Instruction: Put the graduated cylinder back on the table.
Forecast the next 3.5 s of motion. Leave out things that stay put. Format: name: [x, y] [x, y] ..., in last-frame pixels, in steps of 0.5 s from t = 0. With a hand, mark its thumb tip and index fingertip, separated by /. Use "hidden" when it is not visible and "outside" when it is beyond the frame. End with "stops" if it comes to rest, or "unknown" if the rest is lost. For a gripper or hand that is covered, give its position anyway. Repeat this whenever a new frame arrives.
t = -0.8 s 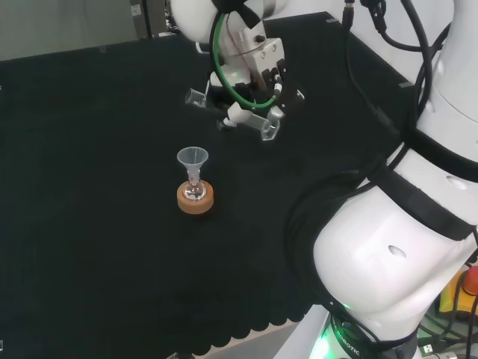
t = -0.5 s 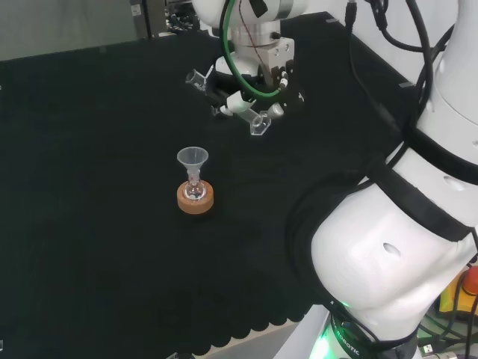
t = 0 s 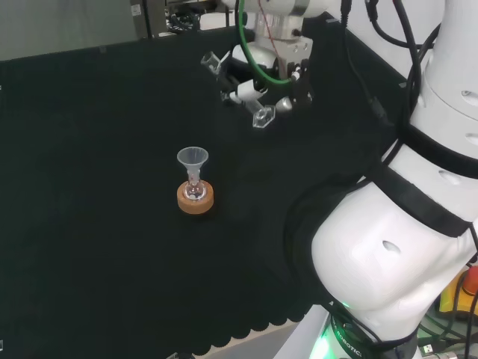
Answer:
clear glass graduated cylinder: [237, 89] [240, 78] [217, 97] [205, 96] [204, 103] [201, 105] stops
five-fingered robot hand: [225, 97]/[220, 76] [228, 85]/[225, 66] [205, 101]/[205, 83] [194, 99]/[193, 82] [193, 105]/[193, 89] [191, 108]/[191, 91] [189, 109]/[187, 94] [191, 107]/[187, 89]

